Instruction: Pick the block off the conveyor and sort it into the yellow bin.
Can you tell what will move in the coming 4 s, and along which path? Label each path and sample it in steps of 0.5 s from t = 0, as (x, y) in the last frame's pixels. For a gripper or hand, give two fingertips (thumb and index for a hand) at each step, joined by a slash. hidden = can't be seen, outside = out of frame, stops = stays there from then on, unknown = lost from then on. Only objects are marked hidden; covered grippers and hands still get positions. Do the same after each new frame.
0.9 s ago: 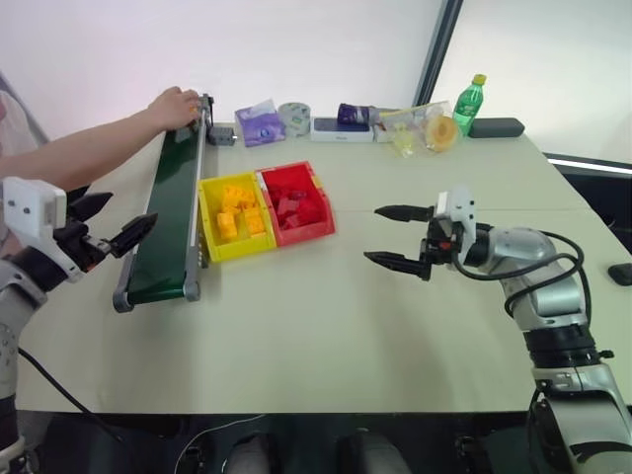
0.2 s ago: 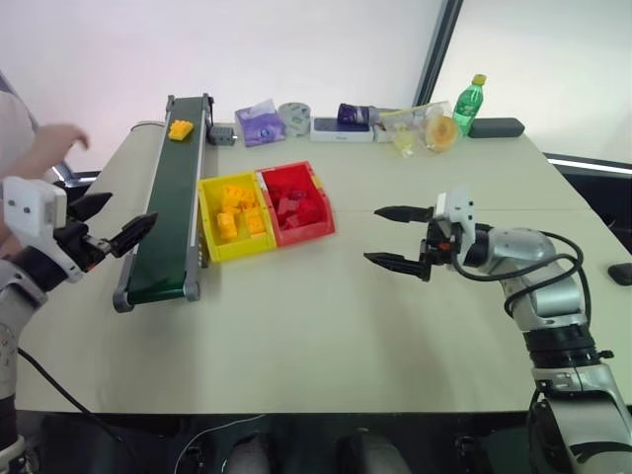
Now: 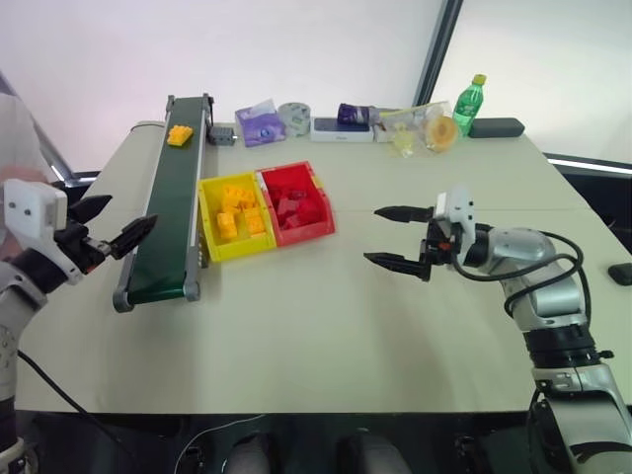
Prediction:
yellow toy block: (180, 135) (177, 150) (175, 166) (170, 185) (167, 205) (164, 222) (202, 200) (227, 215) (233, 232)
left gripper: (112, 196)/(157, 215) (108, 208)/(154, 224) (100, 204)/(146, 219) (117, 194)/(160, 203) (139, 201)/(178, 210) (150, 220)/(176, 226) (189, 200)/(213, 204) (204, 193)/(233, 193) (199, 192)/(234, 190)
right gripper: (374, 211)/(363, 255) (373, 212)/(363, 256) (365, 216)/(357, 260) (362, 214)/(354, 259) (363, 214)/(354, 258) (362, 214)/(354, 259) (361, 214)/(351, 259) (365, 217)/(354, 261) (366, 218)/(357, 263)
human hand on the left: (36, 185)/(47, 186) (30, 186)/(41, 193) (30, 185)/(41, 191) (28, 185)/(41, 192) (27, 183)/(38, 190) (27, 183)/(38, 191) (27, 182)/(39, 189) (26, 182)/(38, 190) (24, 184)/(35, 192)

